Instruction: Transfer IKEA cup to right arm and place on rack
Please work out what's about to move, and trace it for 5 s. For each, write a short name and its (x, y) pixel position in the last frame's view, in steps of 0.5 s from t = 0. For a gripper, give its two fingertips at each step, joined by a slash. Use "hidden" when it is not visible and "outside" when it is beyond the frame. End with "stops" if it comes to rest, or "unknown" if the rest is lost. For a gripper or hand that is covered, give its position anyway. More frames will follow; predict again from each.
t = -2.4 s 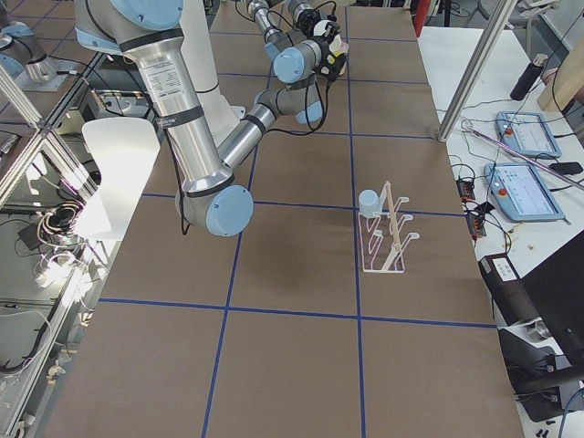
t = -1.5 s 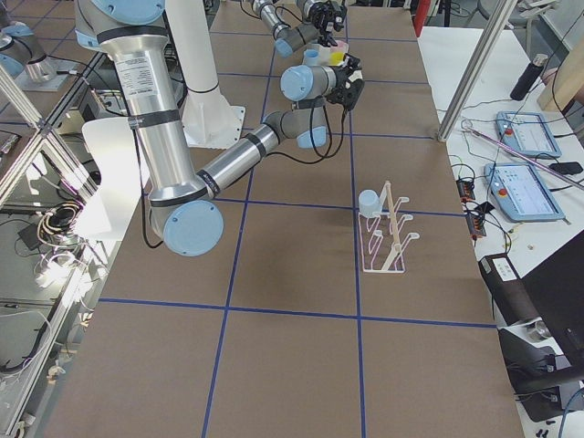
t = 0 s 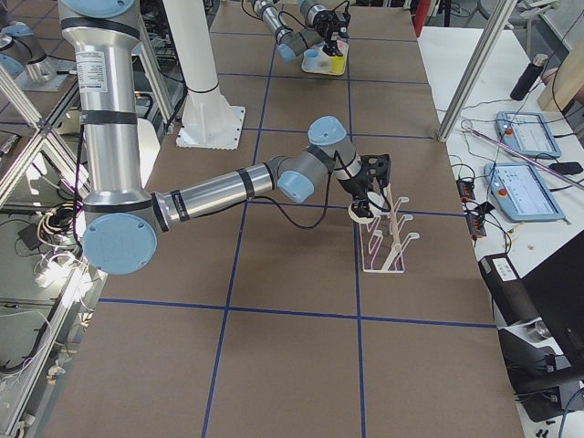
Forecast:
cream white cup: (363, 209) (371, 211) (372, 213) (372, 216) (372, 219) stops
robot's left gripper: (340, 53)/(346, 36) (339, 53)/(345, 36) (339, 53)/(345, 36) (339, 53)/(345, 36) (339, 53)/(344, 36) (339, 53)/(344, 36) (340, 54)/(345, 37) (360, 57)/(361, 48) (362, 31)/(359, 34) (344, 15)/(340, 20) (331, 16)/(326, 21)
robot's right gripper: (373, 198)/(371, 216) (381, 198)/(379, 216) (383, 201)/(381, 218) (383, 204)/(380, 221) (380, 206)/(378, 224) (379, 208)/(376, 225) (382, 200)/(379, 224) (380, 182)/(378, 206) (373, 164)/(370, 188) (369, 159)/(366, 184) (367, 155)/(363, 179)

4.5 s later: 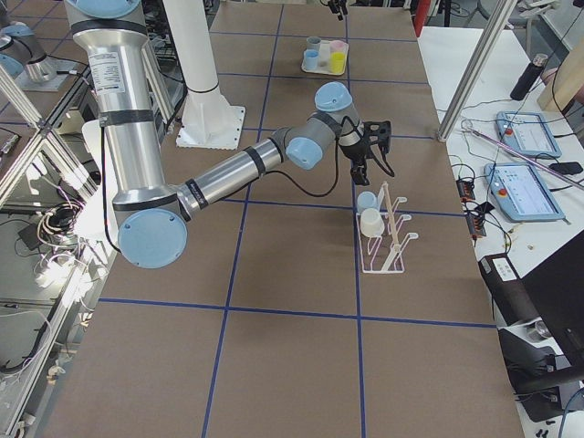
grey cup: (313, 45) (313, 45) (313, 45) (313, 45) (313, 45) (313, 45) (314, 45) (314, 45) (320, 36) (326, 31) (331, 30)
robot's left gripper: (345, 15)/(341, 20) (331, 16)/(326, 21) (325, 18)/(319, 25) (321, 21)/(316, 28) (320, 24)/(316, 31) (318, 30)/(314, 37) (317, 36)/(313, 41) (316, 41)/(316, 41) (321, 31)/(321, 31) (328, 19)/(328, 19) (332, 20)/(332, 20)
robot's right gripper: (369, 160)/(366, 184) (367, 155)/(363, 180) (366, 153)/(362, 177) (366, 152)/(362, 176) (365, 153)/(361, 177) (365, 154)/(361, 178) (365, 154)/(361, 179) (365, 154)/(361, 179) (365, 153)/(361, 178) (366, 152)/(362, 176) (365, 148)/(361, 173)

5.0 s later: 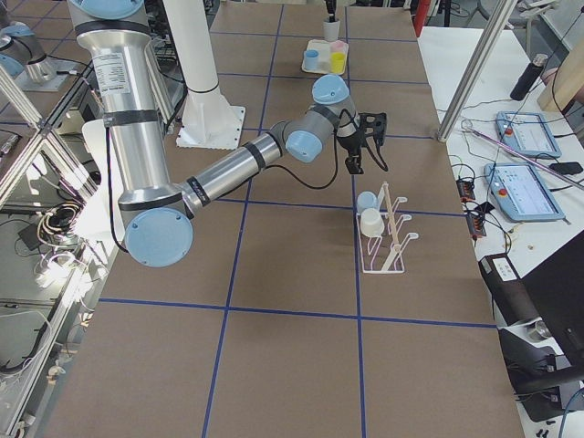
grey cup: (331, 30) (337, 37) (344, 43) (348, 47) (347, 38) (345, 35) stops
robot's left gripper: (332, 22)/(332, 23) (323, 52)/(323, 52) (335, 62)/(335, 62) (345, 51)/(345, 51) (342, 44)/(342, 43) (340, 40)/(340, 39) stops
robot's right gripper: (364, 147)/(360, 172) (360, 126)/(353, 150) (355, 92)/(344, 118) (352, 65)/(338, 91) (353, 47)/(338, 73) (356, 32)/(340, 57) (356, 28)/(340, 53) (358, 27)/(340, 51) (357, 27)/(340, 51) (357, 26)/(339, 50) (356, 28)/(342, 44)

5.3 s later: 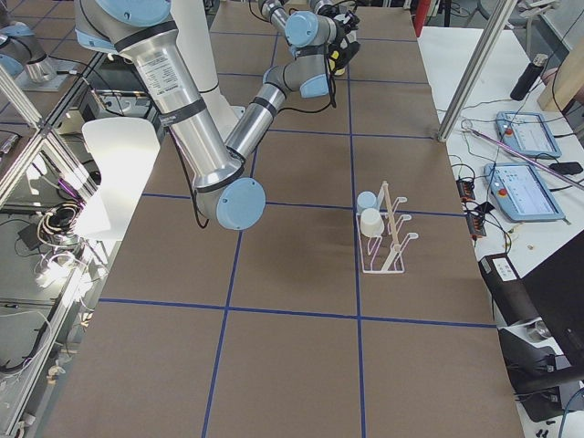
grey cup: (344, 35) (355, 59) (367, 98) (382, 168) (385, 201) (382, 213) (378, 224) (376, 228) (375, 231) (378, 230) (381, 228)
robot's left gripper: (336, 42)/(340, 33) (336, 44)/(344, 26) (341, 47)/(348, 29) (345, 51)/(352, 34) stops
robot's right gripper: (355, 28)/(341, 44) (362, 37)/(348, 55) (384, 91)/(373, 110) (395, 157)/(390, 177) (397, 204)/(395, 223) (390, 214)/(388, 232) (384, 218)/(382, 236) (383, 222)/(381, 239) (383, 225)/(381, 242) (387, 222)/(385, 239) (390, 218)/(389, 235)

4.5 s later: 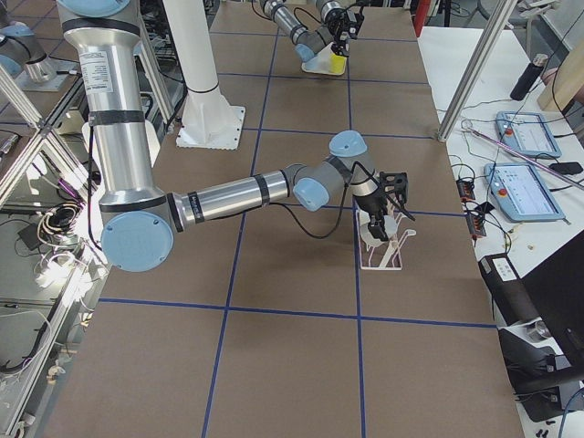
robot's left gripper: (346, 54)/(353, 37) (346, 54)/(353, 37) (346, 54)/(353, 37) (346, 54)/(353, 37) (346, 54)/(353, 37) (346, 54)/(353, 37) (346, 54)/(353, 37) (346, 55)/(353, 38) (361, 53)/(365, 40) (375, 28)/(375, 23) (373, 16)/(370, 19)
robot's right gripper: (386, 223)/(385, 240) (389, 218)/(388, 235) (391, 217)/(390, 234) (394, 215)/(392, 232) (392, 215)/(391, 232) (390, 217)/(389, 233) (388, 219)/(386, 235) (387, 217)/(385, 238) (386, 203)/(385, 225) (375, 180)/(374, 203) (365, 170)/(365, 193)

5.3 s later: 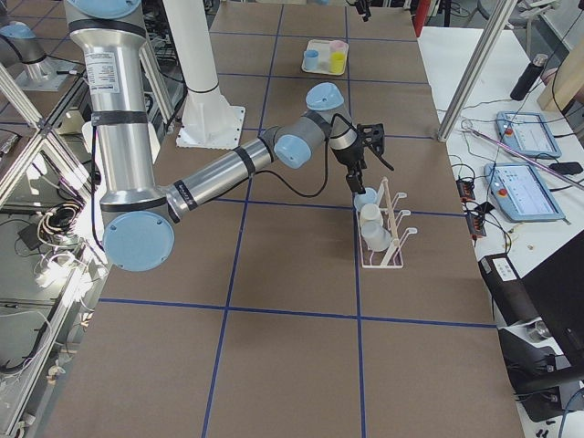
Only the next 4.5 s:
pink cup: (338, 48) (338, 48) (338, 48) (338, 48) (338, 48) (338, 48) (342, 39) (348, 26) (343, 34) (339, 41)
robot's left gripper: (368, 17)/(365, 22) (361, 24)/(359, 29) (355, 31)/(354, 37) (346, 37)/(344, 43) (339, 40)/(337, 46) (337, 45)/(336, 47) (341, 35)/(341, 35) (352, 15)/(352, 16) (342, 26)/(342, 26) (338, 39)/(338, 39)
robot's right gripper: (363, 170)/(363, 193) (362, 169)/(362, 192) (361, 168)/(361, 191) (361, 167)/(360, 190) (360, 166)/(360, 189) (359, 168)/(359, 192) (359, 170)/(358, 193) (359, 163)/(359, 185) (356, 120)/(351, 143) (349, 69)/(339, 94)

